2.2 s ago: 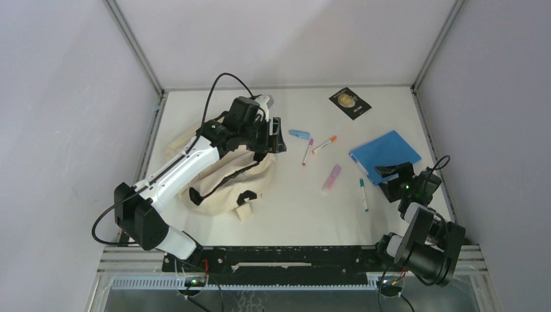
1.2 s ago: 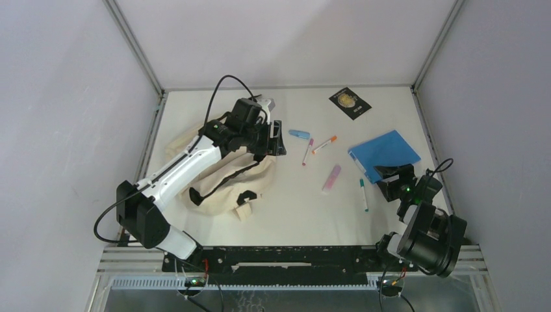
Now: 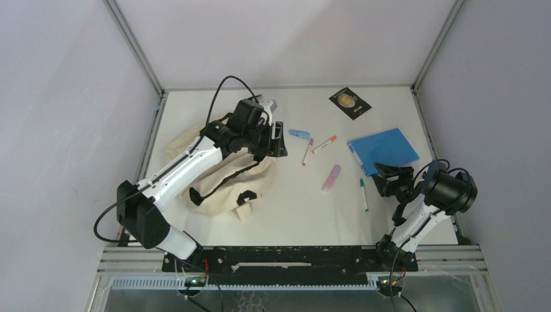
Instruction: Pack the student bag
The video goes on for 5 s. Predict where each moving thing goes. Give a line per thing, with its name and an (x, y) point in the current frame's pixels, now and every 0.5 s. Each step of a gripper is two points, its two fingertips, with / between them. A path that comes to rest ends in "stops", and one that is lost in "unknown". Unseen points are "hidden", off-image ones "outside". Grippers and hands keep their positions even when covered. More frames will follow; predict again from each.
blue notebook: (383, 152) (383, 147) (383, 141) (381, 136) (374, 138) (369, 139) (369, 139) (363, 130) (334, 132) (301, 156) (310, 160)
robot's left gripper: (270, 152)/(287, 154) (271, 153)/(287, 154) (269, 153)/(286, 155) (269, 151)/(292, 151) (307, 146)/(326, 138) (324, 142)/(341, 129) (339, 146)/(353, 133) (348, 133)/(350, 132) (297, 105)/(299, 104) (278, 156)/(279, 157) (275, 164)/(276, 165)
robot's right gripper: (377, 162)/(374, 173) (370, 155)/(367, 167) (372, 157)/(372, 157) (375, 140)/(375, 140) (367, 145)/(367, 145) (362, 147)/(362, 147) (357, 148)/(357, 148) (354, 152)/(353, 156) (364, 144)/(371, 150) (343, 152)/(346, 153) (320, 166)/(320, 166)

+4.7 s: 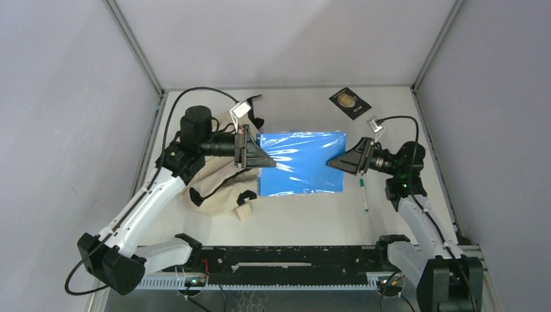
blue notebook: (302, 164) (319, 157) (334, 152) (323, 161) (307, 170) (280, 172) (258, 165) (242, 160) (240, 165) stops
robot's left gripper: (276, 162)/(276, 163) (267, 163)/(276, 169) (222, 162)/(245, 170) (223, 168)/(239, 174) (227, 160)/(227, 160) (229, 143)/(229, 143) (231, 142)/(231, 142) (232, 138)/(232, 138) (230, 136)/(230, 136) (232, 136)/(232, 136) (223, 134)/(223, 134)
robot's right gripper: (328, 162)/(329, 159) (321, 164)/(321, 164) (343, 157)/(343, 157) (338, 165)/(338, 165) (318, 175)/(318, 175) (293, 177)/(293, 177) (264, 163)/(264, 163) (232, 154)/(243, 164) (233, 173)/(250, 180) (241, 177)/(258, 178) (299, 136)/(317, 143)

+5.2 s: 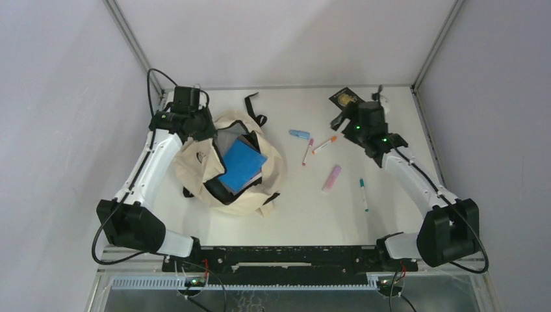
black book with gold emblem: (350, 103) (350, 103) (350, 103) (352, 111) (356, 122) (358, 125) (358, 125) (368, 143) (374, 160) (371, 167) (371, 167)
robot's left gripper: (215, 134)/(215, 134) (195, 138)/(213, 131) (222, 128)/(242, 124) (230, 130)/(250, 127) (240, 141)/(259, 139) (271, 152)/(287, 154) (277, 158)/(293, 160) (277, 157)/(294, 158) (279, 156)/(296, 158) (290, 164)/(307, 166) (288, 166)/(305, 168)
robot's right gripper: (332, 124)/(350, 134) (362, 106)/(378, 118) (349, 91)/(364, 100) (347, 99)/(360, 110) (357, 130)/(371, 142) (372, 108)/(389, 118) (358, 103)/(376, 110) (353, 116)/(371, 121) (367, 148)/(384, 157) (373, 147)/(390, 160) (348, 187)/(364, 196)

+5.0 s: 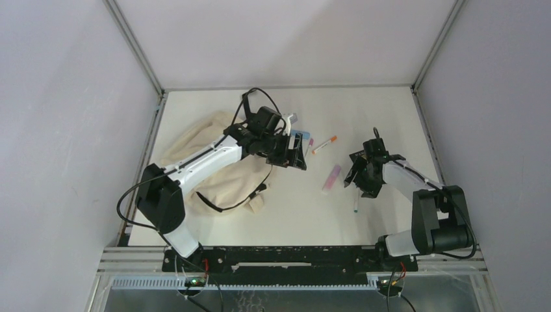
black book with gold emblem: (371, 167) (371, 167) (371, 167) (368, 168) (351, 173) (346, 174) (347, 173) (349, 173) (349, 169) (346, 162) (343, 157)
white marker with green cap: (357, 196) (325, 186) (316, 183) stops
pink highlighter: (331, 178) (318, 171) (314, 170) stops
robot's left gripper: (288, 166)/(305, 167) (290, 161)/(307, 163) (310, 158)/(327, 160) (329, 166)/(346, 163) (333, 170)/(350, 165) (334, 175)/(352, 172) (330, 177)/(348, 176) (334, 177)/(352, 175) (334, 177)/(351, 176) (321, 159)/(337, 154) (330, 160)/(340, 154)
robot's right gripper: (346, 186)/(361, 195) (313, 172)/(328, 179) (380, 157)/(396, 171) (369, 153)/(384, 165) (351, 174)/(364, 184) (354, 177)/(362, 186) (352, 175)/(360, 184) (353, 176)/(358, 182) (357, 179)/(357, 179) (357, 172)/(357, 172) (349, 166)/(349, 166)

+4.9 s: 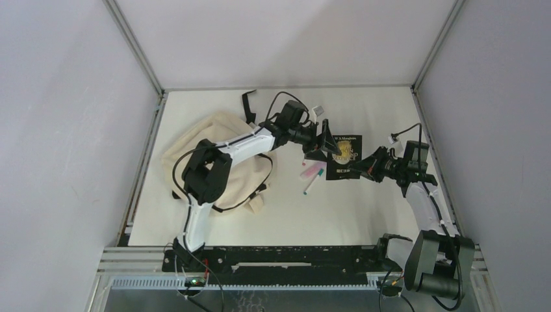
black book with gold emblem: (343, 157) (334, 155) (329, 137) (328, 127) (329, 130) (328, 132) (328, 134) (336, 144) (338, 151) (336, 153) (321, 158)
robot's left gripper: (328, 160)/(341, 153) (332, 155)/(332, 155) (320, 128)/(320, 128) (323, 125)/(323, 125) (322, 132)/(322, 132) (322, 134)/(322, 134) (321, 134)/(321, 134) (289, 148)/(306, 144) (229, 169)/(251, 174) (240, 182)/(258, 193) (238, 174)/(238, 174)
robot's right gripper: (350, 167)/(350, 167) (346, 161)/(354, 173) (344, 160)/(344, 176) (332, 148)/(327, 162) (343, 130)/(336, 142) (343, 135)/(341, 141) (338, 141)/(338, 141) (345, 150)/(345, 150) (348, 155)/(348, 155) (347, 155)/(347, 155) (338, 158)/(338, 158)

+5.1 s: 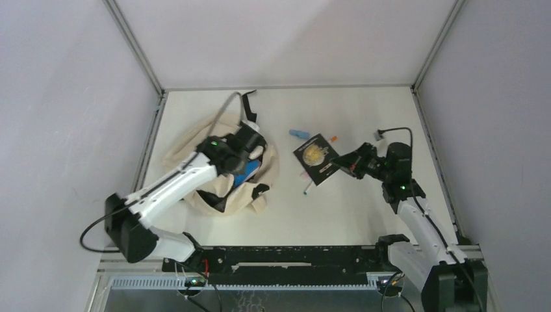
cream backpack: (222, 165) (223, 167) (226, 168) (227, 168) (227, 168) (227, 168) (227, 168) (227, 170) stops
black book with gold emblem: (318, 159) (269, 168) (246, 158) (237, 164) (234, 165) (230, 164) (229, 164) hidden hidden hidden hidden
robot's left gripper: (233, 166)/(233, 166) (218, 151)/(218, 151) (223, 148)/(223, 148) (227, 150)/(227, 150) (229, 151)/(229, 151) (230, 152)/(230, 152) (232, 155)/(232, 155) (241, 178)/(258, 181) (204, 153)/(216, 151) (206, 164)/(217, 163) (220, 172)/(231, 170)
robot's right gripper: (330, 161)/(330, 161) (280, 166)/(280, 166) (242, 160)/(242, 160) (231, 159)/(245, 168) (236, 164)/(255, 169) (231, 173)/(250, 175) (262, 178)/(284, 177) (294, 161)/(315, 165) (289, 167)/(310, 170) (301, 171)/(318, 175) (310, 180)/(321, 183)

